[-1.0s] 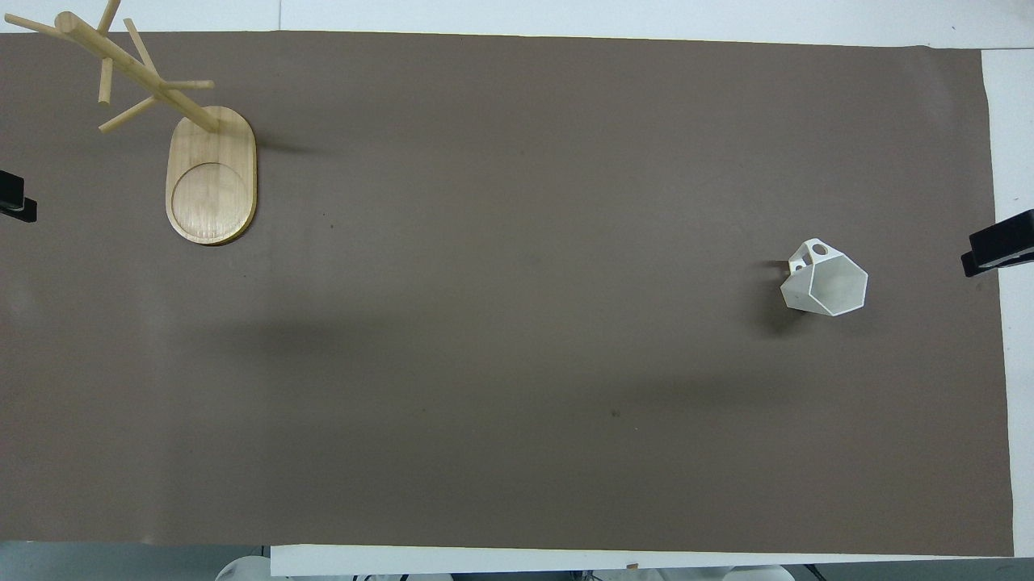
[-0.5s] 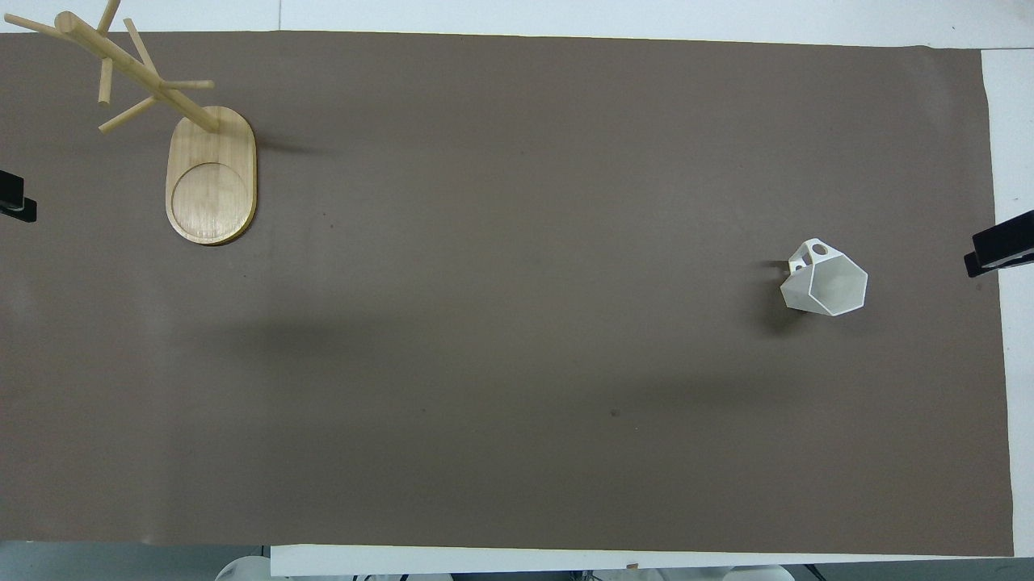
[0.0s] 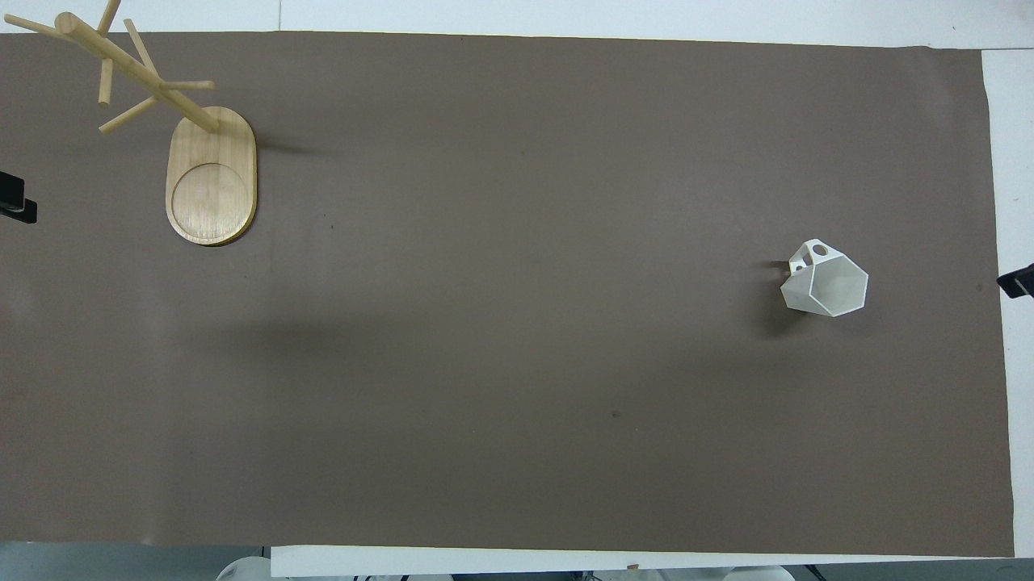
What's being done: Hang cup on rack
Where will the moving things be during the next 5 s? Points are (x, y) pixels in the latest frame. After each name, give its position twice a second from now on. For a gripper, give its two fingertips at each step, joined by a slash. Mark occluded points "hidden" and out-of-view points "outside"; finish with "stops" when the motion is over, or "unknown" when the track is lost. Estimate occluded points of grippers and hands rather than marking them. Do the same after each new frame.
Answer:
white faceted cup: (824, 279) (824, 279) (824, 279) (824, 279) (824, 279) (824, 279) (824, 279) (824, 278) (822, 278) (729, 253) (587, 219)
robot's left gripper: (22, 211)/outside (22, 211)/outside (22, 211)/outside (22, 211)/outside (22, 211)/outside (22, 211)/outside (22, 211)/outside (22, 211)/outside (33, 210)/outside (35, 210)/outside (54, 206)/outside
robot's right gripper: outside/(1008, 283) (1032, 213)/(1030, 284) (905, 224)/(924, 286) (862, 244)/(882, 302) (848, 251)/(865, 309) (828, 261)/(843, 317) (811, 259)/(825, 315) (794, 259)/(808, 316) (788, 267)/(799, 313) (724, 240)/(734, 289) (581, 199)/(580, 249)

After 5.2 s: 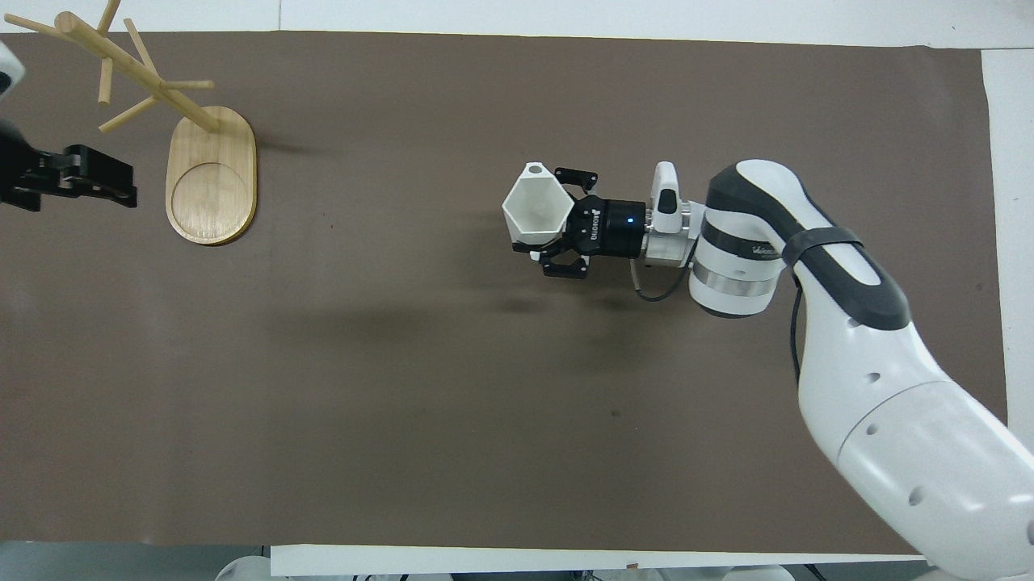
white faceted cup: (536, 207) (448, 219) (423, 228) (422, 231) (422, 229) (417, 223) (369, 177) (275, 104) (253, 102) (225, 108) (213, 105)
robot's left gripper: (109, 198)/(18, 202) (288, 196)/(207, 203) (384, 207)/(311, 215) (403, 223)/(337, 229) (396, 234)/(378, 236) (392, 234)/(384, 235) (324, 169)/(317, 171) (243, 123)/(238, 127) (224, 110)/(219, 114) (197, 124)/(192, 128) (185, 126)/(179, 130)
robot's right gripper: (525, 195)/(520, 243) (437, 207)/(429, 256) (409, 215)/(399, 266) (409, 215)/(399, 266) (409, 214)/(398, 264) (411, 209)/(400, 262) (433, 191)/(416, 252) (560, 164)/(552, 225) (709, 192)/(716, 251) (864, 220)/(867, 289) (932, 246)/(892, 307)

